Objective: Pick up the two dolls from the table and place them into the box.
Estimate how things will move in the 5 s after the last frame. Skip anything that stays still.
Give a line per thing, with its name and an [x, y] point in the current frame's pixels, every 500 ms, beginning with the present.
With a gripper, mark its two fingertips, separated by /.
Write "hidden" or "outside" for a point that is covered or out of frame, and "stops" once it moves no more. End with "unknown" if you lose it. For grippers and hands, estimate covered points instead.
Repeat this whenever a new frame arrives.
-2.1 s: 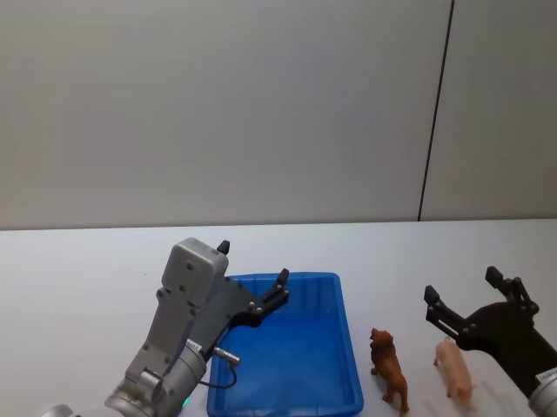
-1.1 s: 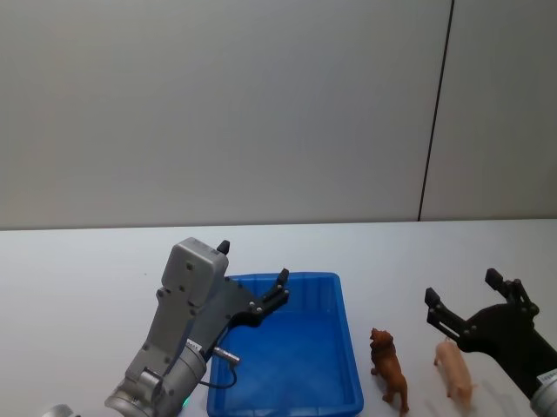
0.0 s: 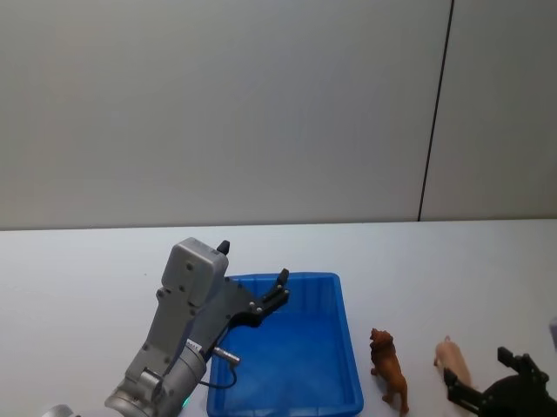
pink toy pig: [454, 372] [454, 372] [454, 372] [451, 353] [439, 320] [393, 274] [326, 283] [272, 346] [250, 372] stops
robot's right gripper: [448, 374]/[498, 353] [437, 390]/[486, 371] [431, 384]/[473, 369] [439, 372]/[459, 365] [433, 328]/[451, 320] [388, 280]/[406, 271] [317, 284]/[338, 272] [290, 303]/[330, 276] [324, 311]/[367, 282] [358, 338]/[402, 313] [370, 354]/[413, 331]

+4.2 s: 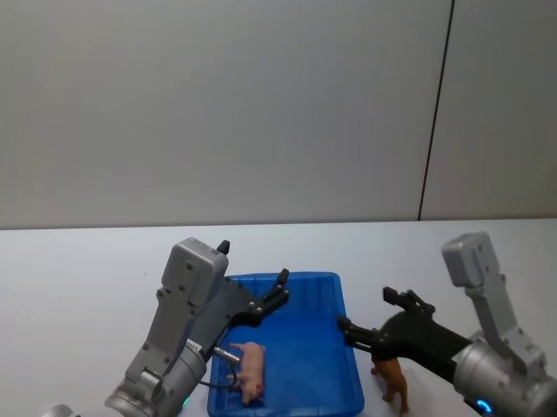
brown toy lion: [389, 368] [389, 368] [389, 368] [389, 368] [388, 358] [372, 310] [339, 303] [297, 323] [280, 332] stops
robot's left gripper: [226, 242]/[282, 270] [226, 242]/[282, 270] [226, 242]/[282, 270] [226, 242]/[282, 270] [226, 242]/[282, 270] [226, 242]/[282, 270] [226, 242]/[282, 270] [226, 242]/[282, 270] [226, 242]/[282, 270] [226, 242]/[282, 270] [202, 250]/[258, 279]
robot's right gripper: [340, 321]/[383, 294] [365, 346]/[409, 322] [369, 357]/[412, 335] [368, 355]/[395, 342] [371, 341]/[389, 332] [364, 299]/[383, 289] [329, 260]/[348, 250] [298, 273]/[335, 256] [316, 274]/[359, 254] [351, 291]/[395, 270] [365, 299]/[408, 277]

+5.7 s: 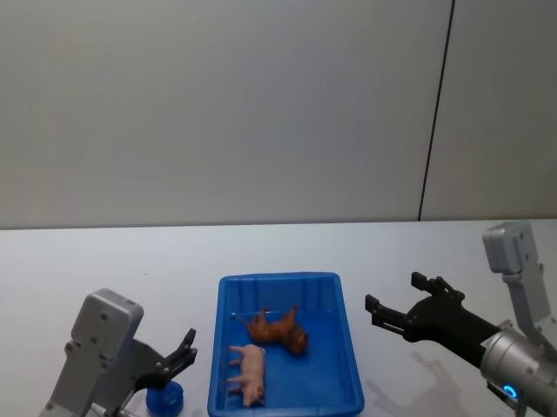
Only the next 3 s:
round blue toy: [164, 397] [164, 397] [164, 397] [165, 396] [166, 392] [182, 358] [208, 303]
robot's left gripper: [130, 305]/[188, 331] [130, 339]/[187, 363] [133, 361]/[188, 382] [135, 371]/[189, 390] [149, 379]/[184, 392] [150, 346]/[177, 357] [188, 283]/[209, 294]

